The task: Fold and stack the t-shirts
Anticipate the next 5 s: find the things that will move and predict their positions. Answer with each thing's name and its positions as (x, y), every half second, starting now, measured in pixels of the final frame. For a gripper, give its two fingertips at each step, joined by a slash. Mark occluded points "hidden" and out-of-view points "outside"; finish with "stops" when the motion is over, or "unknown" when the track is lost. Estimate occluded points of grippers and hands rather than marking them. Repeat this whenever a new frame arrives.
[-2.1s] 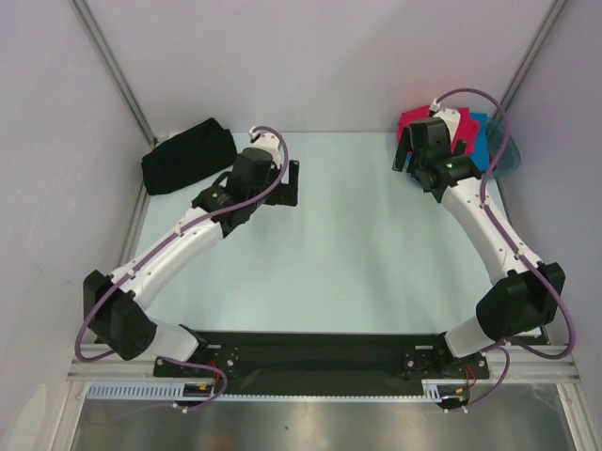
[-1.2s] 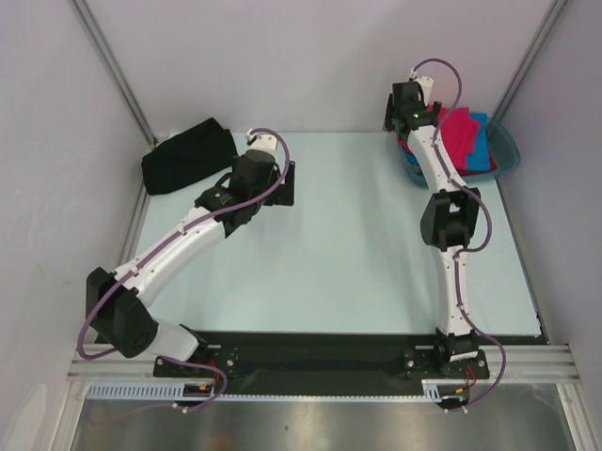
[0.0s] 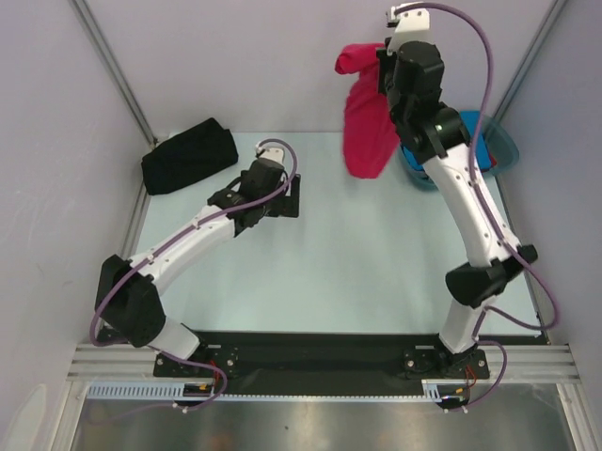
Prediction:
pink-red t-shirt: (370, 115) (334, 157) (337, 209) (340, 260) (341, 279) (341, 279) (334, 266) (292, 245) (183, 238) (234, 269) (249, 274)
robot's left gripper: (262, 202)/(294, 204) (211, 199)/(246, 189) (239, 201)/(273, 196) (264, 252)/(293, 253) (281, 270)/(308, 272) (288, 291)/(311, 293) (311, 295)/(311, 295) (267, 170)/(267, 170) (129, 145)/(129, 145) (323, 215)/(323, 215) (348, 248)/(374, 263)
robot's right gripper: (392, 61)/(392, 61) (336, 167)/(343, 164) (410, 199)/(444, 205) (366, 240)/(397, 241) (336, 267)/(364, 265) (344, 258)/(373, 258) (346, 257)/(376, 257) (355, 249)/(386, 250) (354, 250)/(385, 251) (376, 249)/(407, 253) (396, 250)/(429, 256)

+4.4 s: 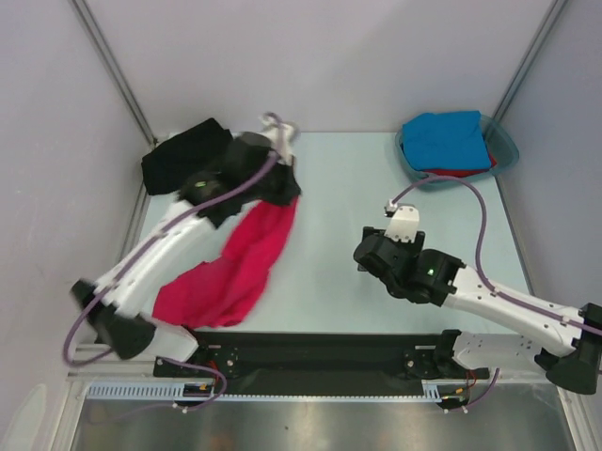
pink-red t-shirt: (230, 268) (246, 273) (261, 278) (267, 277) (270, 275) (292, 254) (313, 246) (306, 288) stops
robot's left gripper: (299, 191)/(299, 191) (358, 250)/(383, 265) (265, 214)/(298, 216) (273, 240)/(302, 243) (301, 248)/(301, 248) (344, 149)/(344, 149) (341, 167)/(341, 167) (271, 200)/(273, 210) (296, 213)/(306, 217) (238, 200)/(259, 198) (241, 206)/(262, 203)
robot's right gripper: (367, 251)/(398, 254) (397, 251)/(429, 257) (374, 245)/(406, 248) (369, 243)/(400, 245) (376, 242)/(407, 246) (382, 245)/(413, 249) (390, 245)/(420, 251) (402, 243)/(433, 251) (364, 251)/(393, 252) (310, 284)/(335, 277) (299, 286)/(318, 280)

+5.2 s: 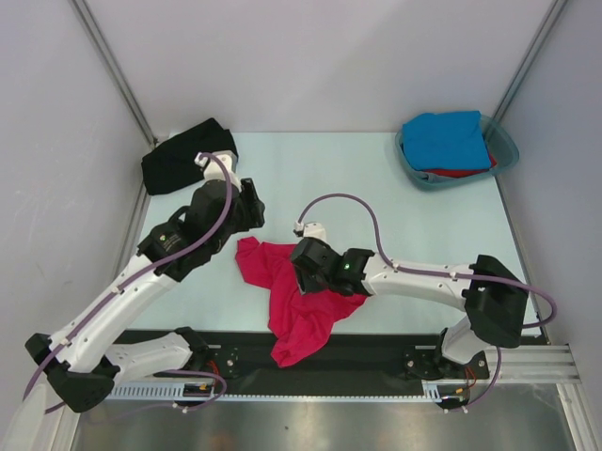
pink-red t-shirt: (306, 290) (306, 290) (312, 278) (318, 265) (327, 259) (337, 254) (344, 250) (346, 249) (348, 249) (335, 256) (332, 273)
robot's left gripper: (241, 206)/(262, 204) (242, 209)/(263, 207) (250, 208)/(270, 207) (266, 215)/(286, 216) (273, 250)/(299, 255) (282, 290)/(306, 302) (296, 289)/(320, 301) (299, 275)/(323, 287) (307, 283)/(307, 283) (280, 245)/(280, 245) (230, 253)/(230, 254)
robot's right gripper: (300, 283)/(314, 279) (316, 280)/(316, 280) (337, 227)/(337, 227) (411, 204)/(411, 204) (429, 198)/(429, 198) (439, 193)/(439, 193) (446, 185)/(446, 185) (440, 186)/(440, 186) (437, 189)/(437, 189) (431, 195)/(431, 195) (438, 202)/(438, 202)

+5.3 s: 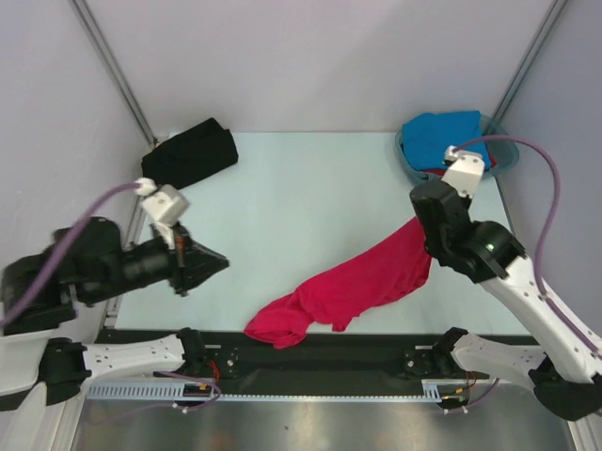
pink-red t-shirt: (349, 286) (347, 288) (346, 288) (346, 288) (346, 288) (346, 288) (345, 288) (338, 277) (327, 260) (318, 243) (318, 243)
robot's left gripper: (231, 258)/(233, 260) (284, 291)/(302, 310) (305, 290)/(323, 308) (308, 298)/(326, 317) (305, 295)/(324, 315) (300, 302)/(319, 322) (304, 296)/(317, 308) (305, 287)/(305, 287) (260, 219)/(260, 219) (228, 194)/(250, 195) (227, 196)/(259, 196)
robot's right gripper: (440, 201)/(440, 201) (415, 198)/(415, 198) (413, 196)/(413, 196) (415, 198)/(415, 198) (413, 198)/(413, 198) (410, 198)/(410, 198) (408, 196)/(408, 196) (407, 195)/(407, 195) (406, 193)/(406, 193) (403, 181)/(408, 182) (402, 188)/(421, 190)

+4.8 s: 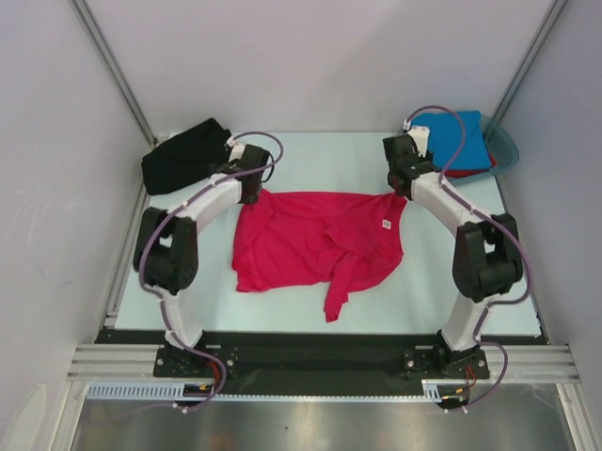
robot's left gripper: (212, 197)/(239, 197) (236, 233)/(267, 233) (242, 258)/(272, 260) (247, 250)/(277, 251) (247, 250)/(276, 251) (247, 249)/(276, 251) (249, 246)/(278, 248) (253, 241)/(282, 243) (266, 219)/(296, 221) (259, 199)/(287, 202) (248, 200)/(272, 202)
robot's right gripper: (404, 177)/(422, 180) (397, 219)/(417, 221) (391, 237)/(410, 240) (374, 241)/(390, 244) (368, 234)/(372, 235) (367, 225)/(367, 225) (357, 146)/(357, 146) (363, 150)/(363, 150) (367, 152)/(394, 153) (374, 119)/(409, 121) (375, 146)/(409, 146)

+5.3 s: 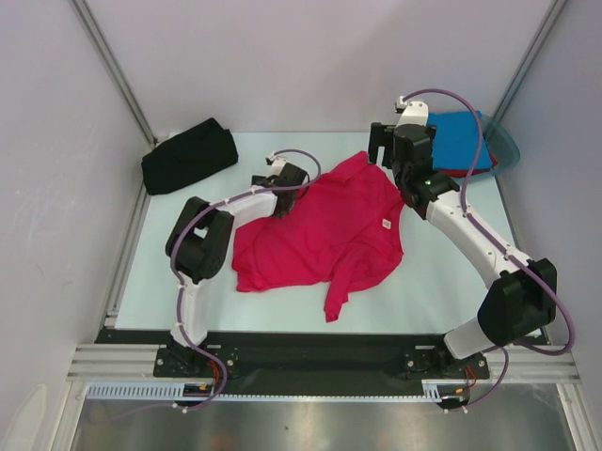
pink-red t-shirt: (322, 232) (312, 227) (302, 222) (295, 219) stops
robot's left gripper: (251, 205)/(272, 206) (259, 208)/(259, 208) (216, 165)/(217, 164) (172, 171)/(199, 168) (220, 201)/(250, 195) (215, 240)/(246, 234) (220, 244)/(249, 243) (238, 242)/(238, 242) (234, 238)/(234, 238) (215, 236)/(218, 235) (238, 244)/(255, 241)
robot's right gripper: (376, 144)/(410, 146) (376, 147)/(410, 148) (372, 158)/(406, 158) (368, 195)/(401, 194) (376, 228)/(405, 235) (363, 237)/(390, 246) stops

